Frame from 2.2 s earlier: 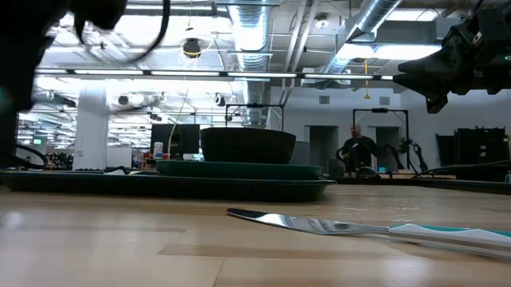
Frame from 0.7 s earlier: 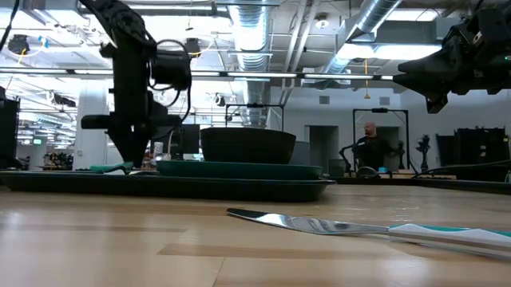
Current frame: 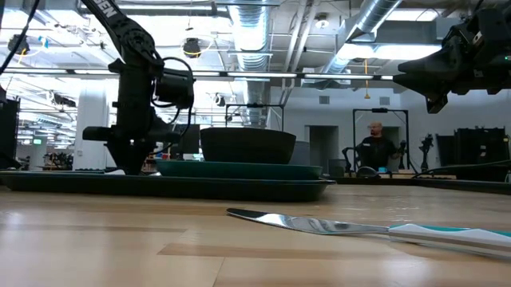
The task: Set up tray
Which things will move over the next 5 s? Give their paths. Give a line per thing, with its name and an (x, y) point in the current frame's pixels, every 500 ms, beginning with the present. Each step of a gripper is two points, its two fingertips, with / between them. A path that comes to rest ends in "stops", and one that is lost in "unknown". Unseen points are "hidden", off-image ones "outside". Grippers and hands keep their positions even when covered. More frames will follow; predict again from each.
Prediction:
robot's left gripper: (129, 182)/(133, 182) (131, 174)/(148, 175) (178, 141)/(193, 137) (221, 93)/(233, 81) (231, 43)/(225, 20) (220, 17)/outside (258, 23)/outside (330, 49)/(303, 20) (404, 138)/(395, 129) (418, 234)/(401, 260) (419, 232)/(414, 246)

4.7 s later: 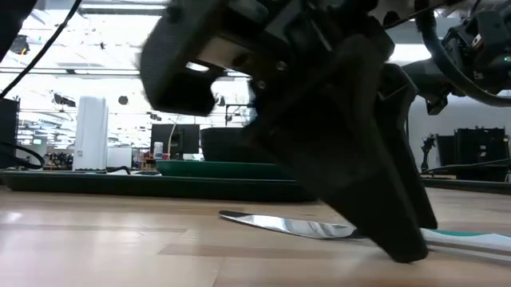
table knife with teal and white handle: (391, 235) (391, 235) (368, 228) (332, 219) (256, 211) (226, 214) stops
robot's left gripper: (431, 226)/(423, 251) (406, 241)/(402, 249) (352, 248)/(351, 248) (285, 229)/(285, 229) (202, 201)/(201, 201) (194, 200)/(194, 200) (269, 102)/(269, 102) outside outside outside outside
robot's right gripper: (396, 73)/(392, 82) (396, 73)/(392, 82) (396, 74)/(392, 83) (396, 74)/(392, 83) (396, 74)/(392, 83) (396, 74)/(392, 83) (396, 74)/(392, 83) (396, 74)/(392, 83) (396, 50)/(392, 64) (398, 34)/(393, 50) (357, 0)/(355, 16)

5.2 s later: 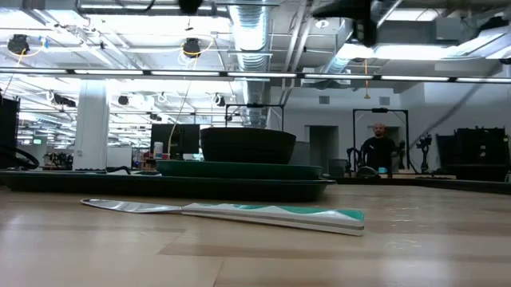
table knife with teal and white handle: (226, 214) (226, 214) (226, 214) (226, 214) (226, 214) (226, 214) (225, 213) (224, 212) (179, 144) (157, 53) (168, 61)
robot's left gripper: outside outside outside outside (140, 3)/(140, 3) (140, 4)/(140, 4) (139, 7)/(139, 7) (137, 5)/(137, 5) (126, 10)/(126, 10) (125, 8)/(125, 8) (141, 15)/(141, 15)
robot's right gripper: (311, 2)/(313, 15) (271, 52)/(278, 65) (255, 65)/(273, 102) (260, 178)/(271, 187) (244, 176)/(255, 184) (242, 229)/(253, 232) (248, 249)/(254, 248) (245, 239)/(247, 239) (192, 168)/(194, 169) (111, 19)/(113, 23) (162, 61)/(164, 62)

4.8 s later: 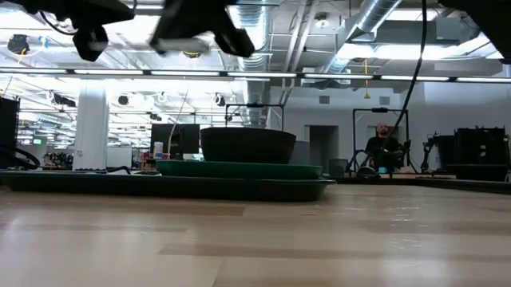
table knife with teal and white handle: (172, 45) (162, 84) (152, 120) (148, 132) (145, 142) (141, 141) hidden hidden hidden hidden hidden
black bowl: (248, 147) (248, 147) (248, 147) (225, 139) (207, 132) (205, 131) (210, 132) (212, 140) (214, 146) stops
robot's left gripper: (136, 14)/(136, 14) (142, 22)/(142, 22) (142, 22)/(142, 22) (142, 23)/(142, 23) (141, 19)/(141, 19) (141, 19)/(141, 19) (141, 18)/(141, 18) (141, 19)/(141, 19) (141, 19)/(141, 19) (135, 22)/(135, 22) (134, 81)/(134, 81)
robot's right gripper: (154, 46)/(156, 48) (161, 80)/(163, 82) (156, 123)/(157, 124) (131, 147)/(132, 148) (145, 141)/(146, 142) (142, 140)/(143, 142) (139, 132)/(147, 145) (142, 68)/(150, 80) outside outside outside

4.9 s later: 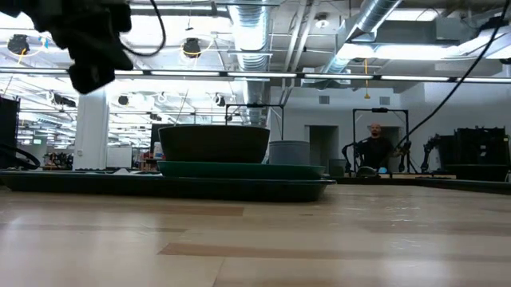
black bowl: (214, 146) (214, 146) (226, 146) (238, 147) (247, 147) stops
robot's left gripper: (135, 66)/(135, 65) (152, 133)/(152, 133) (206, 125)/(206, 125) (212, 63)/(213, 63) outside (199, 0)/(199, 0) (197, 13)/(197, 13) (197, 13)/(197, 13) outside outside outside
robot's right gripper: outside outside outside outside outside outside (459, 37)/(438, 49) (432, 70)/(418, 80) stops

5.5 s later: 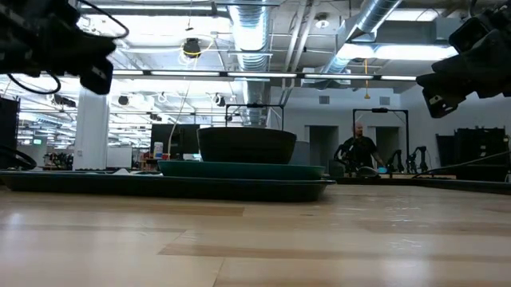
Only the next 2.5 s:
robot's left gripper: (114, 42)/(114, 42) (121, 65)/(121, 65) stops

